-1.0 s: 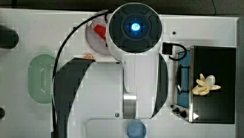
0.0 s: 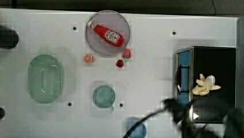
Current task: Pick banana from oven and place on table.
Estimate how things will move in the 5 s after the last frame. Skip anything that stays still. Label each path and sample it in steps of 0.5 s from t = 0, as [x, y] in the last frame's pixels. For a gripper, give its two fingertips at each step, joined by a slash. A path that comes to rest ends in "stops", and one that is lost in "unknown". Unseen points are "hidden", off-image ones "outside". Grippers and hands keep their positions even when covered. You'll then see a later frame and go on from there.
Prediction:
peeled toy banana: [205, 85] [205, 85] [205, 85] [205, 85] [204, 86] [207, 89] [213, 94] [218, 88] hidden hidden [129, 90]
gripper: [187, 135]/[172, 104] [215, 107]/[202, 84] [232, 112]/[217, 93] [230, 105]/[216, 87] [217, 97]/[205, 83] [214, 91]/[209, 84] [220, 100]/[214, 93] [222, 93]/[213, 86] [135, 77]/[127, 70] [130, 81]/[126, 77] [137, 94]/[131, 84]

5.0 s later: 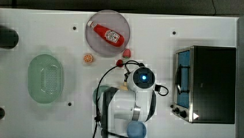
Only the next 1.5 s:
gripper: [137, 94]/[130, 83] [134, 90]/[125, 76] [137, 91]/[121, 69] [155, 109]/[134, 79]

